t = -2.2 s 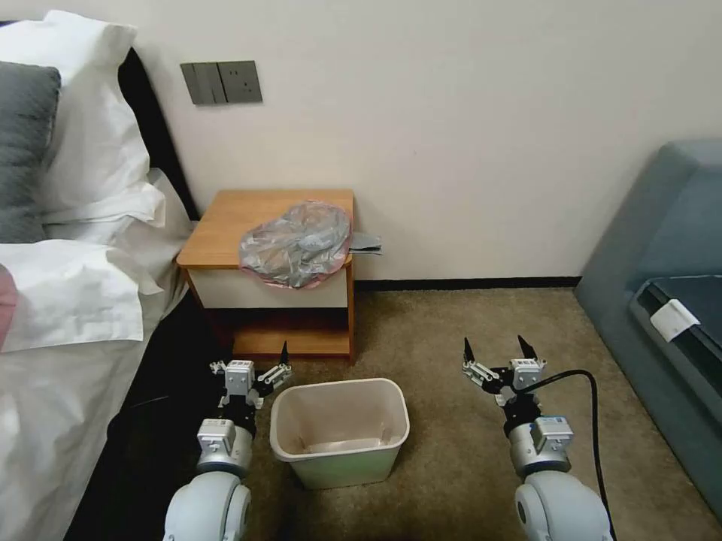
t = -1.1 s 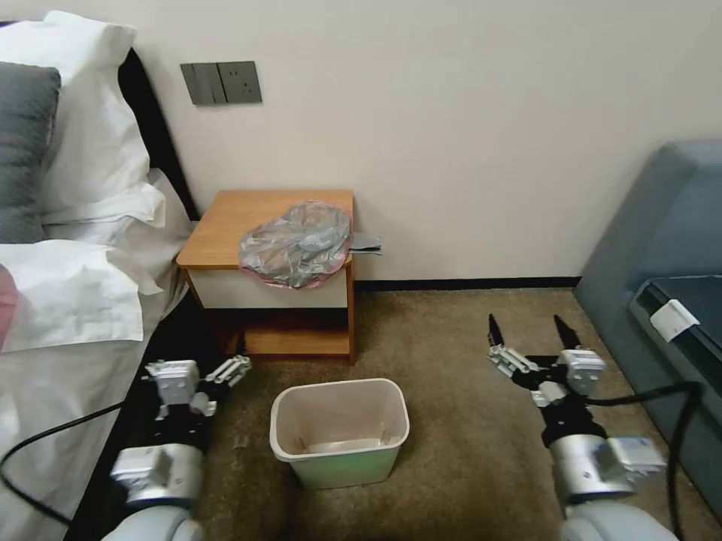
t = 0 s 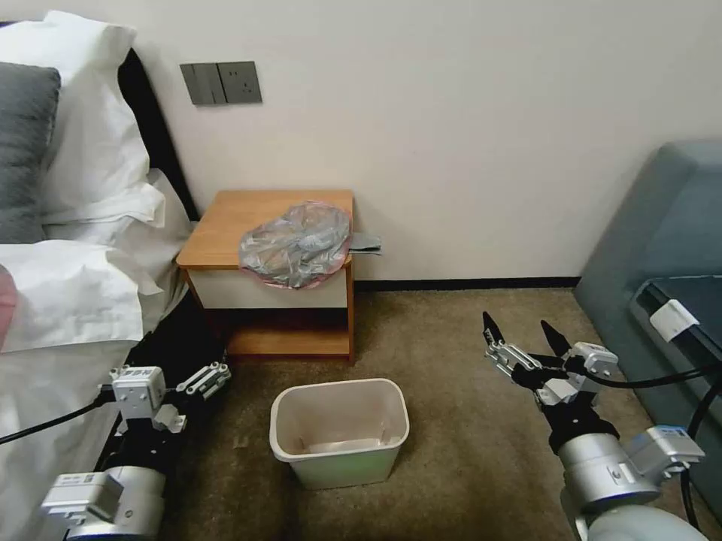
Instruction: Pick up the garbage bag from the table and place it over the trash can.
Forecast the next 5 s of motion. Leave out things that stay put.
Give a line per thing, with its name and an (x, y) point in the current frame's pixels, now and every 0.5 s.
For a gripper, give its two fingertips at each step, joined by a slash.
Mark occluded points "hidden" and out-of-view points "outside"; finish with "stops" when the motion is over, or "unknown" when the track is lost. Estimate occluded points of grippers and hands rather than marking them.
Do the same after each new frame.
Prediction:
gray plastic garbage bag: (299, 245) (299, 245) (299, 245) (299, 245) (299, 245) (299, 245) (299, 245) (299, 245) (290, 291) (274, 367) (275, 393)
robot's left gripper: (151, 334)/(223, 331) (146, 346)/(218, 343) (146, 347)/(218, 344) (150, 346)/(222, 344) (146, 349)/(219, 347) (142, 349)/(215, 345) (139, 357)/(212, 352) (139, 358)/(213, 354) (139, 355)/(213, 352) (141, 345)/(216, 342) (142, 338)/(217, 335)
robot's right gripper: (541, 325)/(485, 316) (511, 316)/(469, 300) (469, 298)/(441, 277) (440, 288)/(422, 260) (402, 277)/(393, 244) (393, 265)/(386, 232) (374, 258)/(367, 230) (369, 247)/(366, 237) (366, 247)/(366, 247) (324, 311)/(324, 311) (342, 379)/(342, 379)

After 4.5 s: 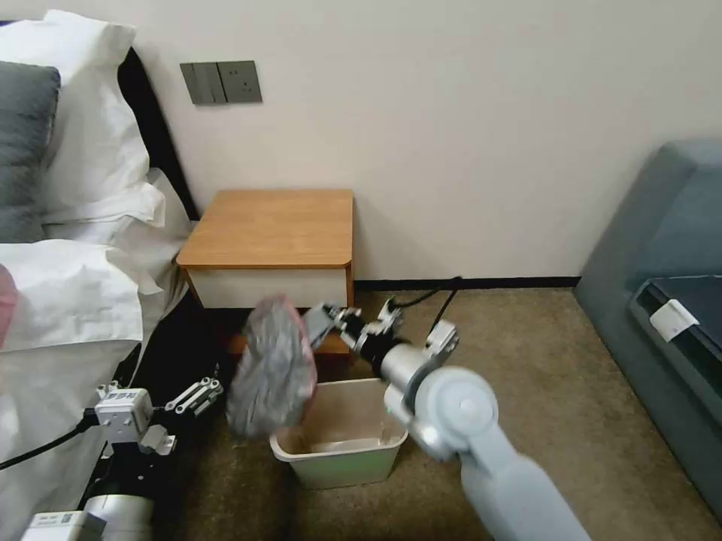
gray plastic garbage bag: (274, 367) (275, 393) (276, 418) (276, 438) (276, 438) (278, 439) (287, 440) (296, 436) (302, 436) (312, 430) (312, 423)
robot's left gripper: (141, 345)/(216, 342) (142, 338)/(217, 335) (142, 330)/(217, 327) (156, 349)/(229, 347) (211, 411)/(263, 405) (211, 431)/(249, 418) (221, 435)/(256, 421) (241, 425)/(273, 415) (259, 418)/(289, 411) (266, 411)/(295, 405) (267, 410)/(294, 406)
robot's right gripper: (324, 311)/(324, 311) (342, 379)/(342, 379) (384, 405)/(365, 393) (431, 365)/(394, 343) (473, 334)/(431, 316) (474, 345)/(433, 326) (473, 348)/(432, 329) (474, 354)/(432, 335) (478, 360)/(435, 341) (481, 362)/(438, 343) (481, 367)/(439, 348)

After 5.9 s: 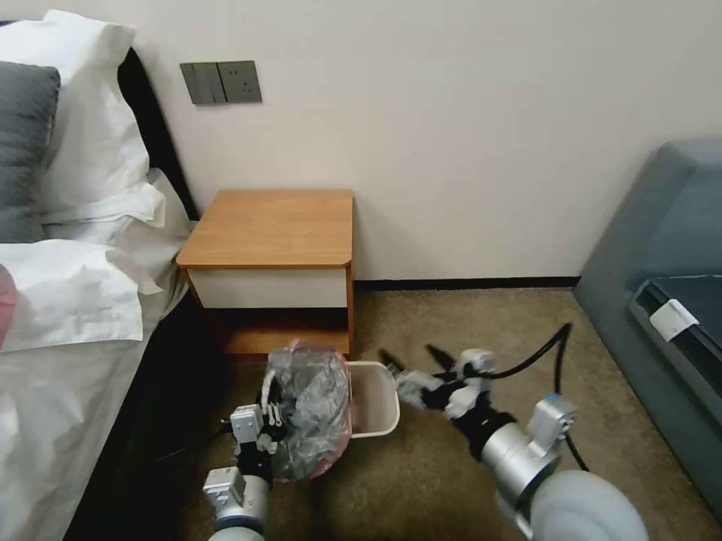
gray plastic garbage bag: (307, 411) (302, 397) (300, 392) (295, 391) (304, 372) (309, 358) (313, 357) (315, 359) (315, 364) (310, 362) (306, 357)
pale green trash can: (331, 402) (325, 383) (322, 380) (316, 375) (313, 373) (315, 371) (313, 367) (309, 364) (306, 363) (303, 360) (301, 356)
robot's left gripper: (271, 386)/(275, 385) (261, 365)/(266, 364) (258, 361)/(263, 360) (250, 361)/(255, 360) (242, 364)/(246, 363) (246, 360)/(250, 359) (243, 355)/(247, 354) (236, 351)/(240, 349) (233, 350)/(236, 348) stops
robot's right gripper: (436, 347)/(391, 348) (361, 359)/(319, 369) (348, 350)/(320, 353) (329, 346)/(325, 347) (346, 314)/(346, 314) (362, 281)/(362, 281) (377, 293)/(377, 293) (409, 303)/(385, 302) (424, 316)/(384, 311) (426, 341)/(386, 338) (425, 364)/(385, 362)

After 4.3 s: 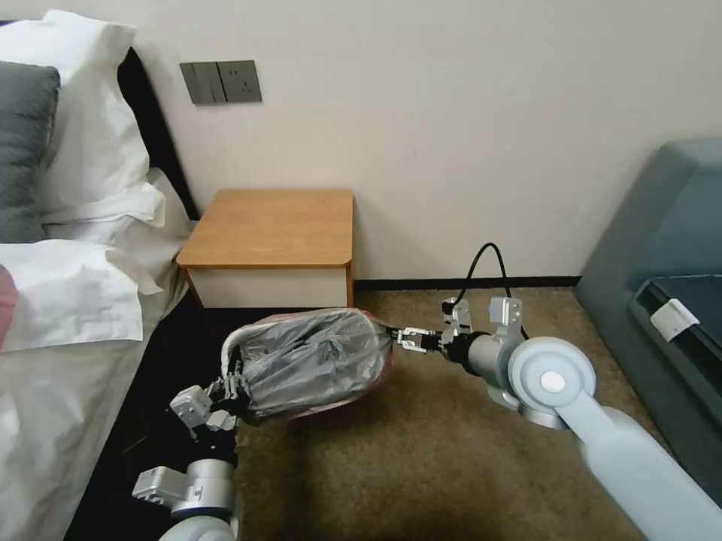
gray plastic garbage bag: (312, 364) (307, 359) (306, 353) (298, 355) (298, 356) (299, 356) (298, 356) (300, 356) (297, 348) (294, 351) (308, 365)
pale green trash can: (303, 362) (302, 358) (301, 354) (305, 356) (307, 358) (309, 359) (308, 358) (306, 358) (298, 348) (294, 351) (307, 365)
robot's left gripper: (230, 348)/(234, 346) (230, 347)/(234, 345) (234, 349)/(237, 347) (231, 368)/(233, 365) (242, 373)/(243, 370) (241, 374)/(243, 371) (240, 373)/(242, 370) (238, 371)/(239, 368) (234, 367)/(235, 364) (221, 348)/(223, 346) (241, 351)/(245, 350)
robot's right gripper: (429, 336)/(389, 332) (423, 355)/(383, 353) (428, 377)/(388, 375) (403, 349)/(382, 336) (373, 342)/(369, 312) (363, 328)/(361, 312) (363, 326)/(363, 326) (377, 345)/(377, 345) (380, 353)/(379, 352) (420, 325)/(399, 327) (307, 312)/(292, 341)

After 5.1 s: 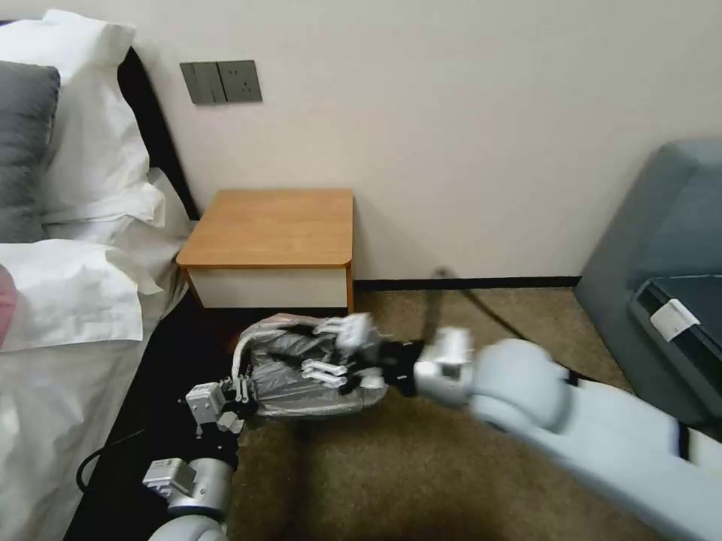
gray plastic garbage bag: (311, 367) (314, 367) (317, 366) (319, 365) (315, 360) (301, 361) (326, 391) (355, 414) (362, 417) stops
pale green trash can: (310, 369) (313, 368) (315, 368) (318, 367) (314, 362) (300, 362) (325, 394) (355, 419) (362, 424) stops
robot's left gripper: (244, 350)/(248, 350) (242, 352)/(245, 351) (246, 347)/(251, 347) (251, 344)/(256, 343) (249, 341)/(253, 340) (232, 351)/(236, 349) (253, 381)/(256, 380) (296, 403)/(299, 402) (293, 415)/(307, 411) (272, 415)/(309, 405) (217, 377)/(274, 375)
robot's right gripper: (281, 332)/(271, 357) (267, 368)/(267, 368) (287, 362)/(287, 362) (293, 355)/(293, 355) (301, 353)/(301, 353) (285, 354)/(285, 354) (378, 287)/(359, 303) (470, 319)/(411, 337) (489, 320)/(431, 333) (485, 325)/(427, 337) (495, 371)/(440, 383)

